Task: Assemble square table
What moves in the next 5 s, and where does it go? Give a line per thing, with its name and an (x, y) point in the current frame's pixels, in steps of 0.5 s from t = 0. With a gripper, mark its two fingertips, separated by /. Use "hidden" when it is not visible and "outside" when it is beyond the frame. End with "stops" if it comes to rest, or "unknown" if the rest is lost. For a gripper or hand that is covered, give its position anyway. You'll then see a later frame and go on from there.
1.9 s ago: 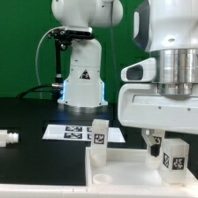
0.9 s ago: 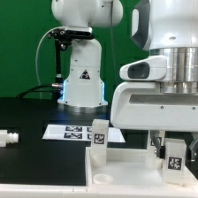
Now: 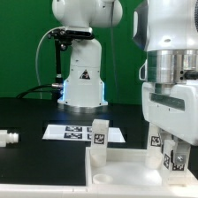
gripper: (169, 156)/(177, 161) (163, 155)/outside (160, 153)/outside (168, 155)/(191, 159) (170, 154)/(185, 159) (173, 155)/(180, 160) (163, 151)/(196, 157) (156, 151)/outside (163, 152)/(189, 153) (165, 151)/(184, 153) (167, 149)/(175, 154)

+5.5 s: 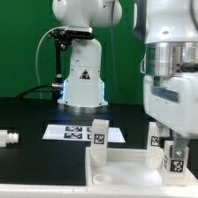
white table leg: (175, 164) (175, 164) (174, 163) (172, 163) (163, 163) (161, 162) stops
white table leg: (99, 143) (99, 143) (99, 141) (99, 140) (99, 137) (98, 138) (96, 139) stops
white table leg: (155, 145) (155, 145) (155, 145) (155, 144) (155, 144) (153, 144) (151, 144) stops
white square tabletop: (136, 172) (136, 172) (134, 171) (133, 170) (128, 168) (126, 168) stops
gripper: (168, 149)/(174, 155) (166, 149)/outside (155, 151)/(196, 154) (163, 151)/(183, 154) (155, 150)/(174, 154) (151, 133)/(175, 137) (142, 135)/(183, 142) (99, 125)/(139, 131) (94, 126)/(136, 131) (57, 124)/(96, 129) (30, 123)/(62, 129)

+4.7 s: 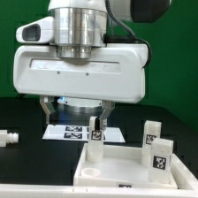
white table leg: (2, 138) (2, 138) (2, 138) (2, 138) (2, 138) (2, 138) (2, 138) (2, 138) (16, 136) (22, 132) (22, 135)
gripper: (56, 125)/(95, 129) (26, 122)/(49, 129) (31, 123)/(43, 129) (6, 118)/(9, 123) outside outside outside outside (4, 134)/(7, 138) (15, 129)/(23, 132) (17, 132)/(28, 134)

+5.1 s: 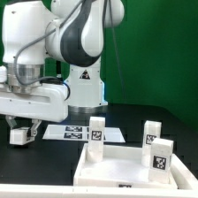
white table leg: (23, 135) (26, 137) (36, 138) stops
gripper: (17, 133)/(28, 135) (19, 135)/(35, 138) (19, 134)/(45, 138) (19, 134)/(45, 138) (28, 134)/(53, 135) (23, 123)/(50, 124) (20, 119)/(47, 120) (13, 127)/(38, 131) (20, 120)/(44, 126) (19, 120)/(43, 125) (21, 131)/(44, 139)

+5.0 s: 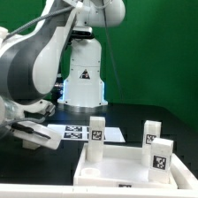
white table leg: (36, 138) (33, 137) (37, 130) (44, 119) (52, 107) (62, 113) (80, 115) (90, 131) (94, 143) (93, 146) (92, 150)
gripper: (21, 131)/(44, 139) (24, 134)/(41, 141) (23, 119)/(34, 122) (17, 117)/(29, 118) (44, 102)/(59, 103) (51, 106)/(66, 108) (73, 105)/(91, 107) (84, 122)/(101, 124) (87, 134)/(104, 136) (84, 137)/(102, 139) (84, 141)/(101, 144)

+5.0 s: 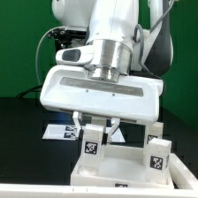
white table leg: (158, 162) (158, 162) (158, 162) (158, 162) (158, 162) (159, 162) (161, 161) (167, 158) stops
white table leg: (92, 150) (89, 151) (89, 151) (89, 151) (89, 151) (91, 151) (93, 152) (103, 157) stops
white table leg: (98, 138) (98, 138) (98, 138) (98, 138) (98, 138) (98, 138) (96, 139) (88, 141) stops
white table leg: (153, 144) (153, 144) (153, 144) (153, 144) (153, 144) (153, 144) (150, 143) (141, 141) stops
gripper: (84, 141)/(101, 144) (74, 139)/(110, 145) (75, 134)/(114, 139) (73, 132)/(111, 136) (74, 138)/(112, 142) (85, 138)/(101, 141) (87, 139)/(100, 144) (100, 144)/(105, 149) (92, 142)/(107, 151) (79, 145)/(113, 152) (85, 141)/(126, 144)

